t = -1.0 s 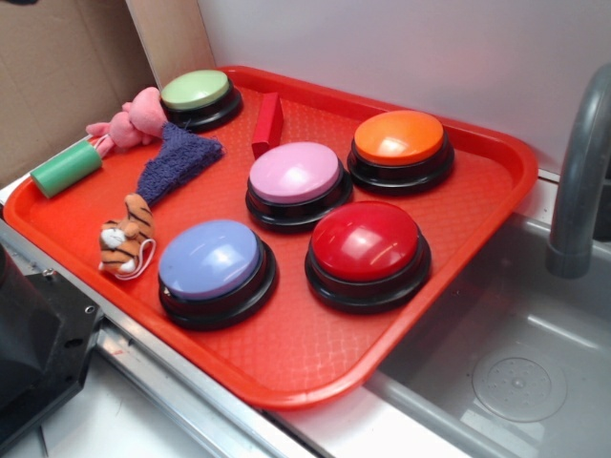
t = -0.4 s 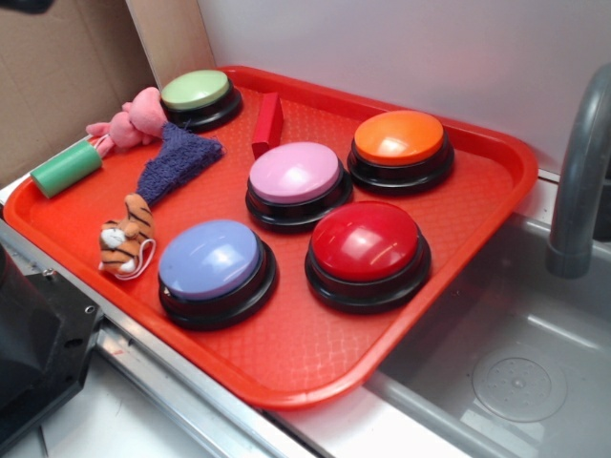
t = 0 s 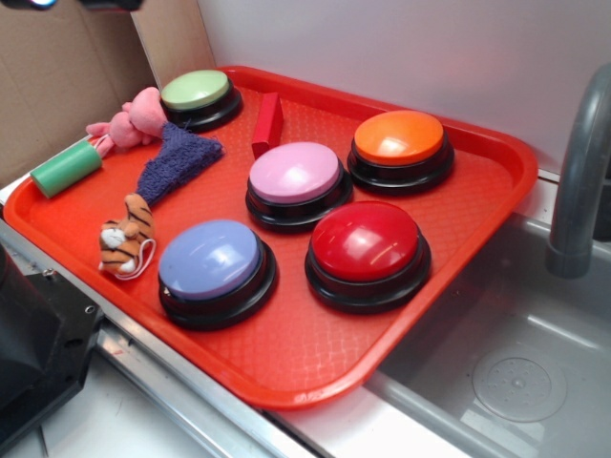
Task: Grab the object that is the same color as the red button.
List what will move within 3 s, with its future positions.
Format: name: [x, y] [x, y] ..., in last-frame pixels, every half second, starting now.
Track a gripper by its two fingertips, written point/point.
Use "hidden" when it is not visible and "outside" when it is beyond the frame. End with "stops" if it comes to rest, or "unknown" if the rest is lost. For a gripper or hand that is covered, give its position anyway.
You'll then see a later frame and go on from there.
red rectangular block: [268, 124] [268, 124] [268, 124] [268, 124] [263, 127] [251, 136] [225, 104]
robot's right gripper: [62, 16]/[132, 15] [149, 45]/[226, 32] [198, 86]/[268, 67] [219, 126]/[283, 108] [224, 147]/[286, 132] [237, 146]/[275, 138] [221, 113]/[255, 110]

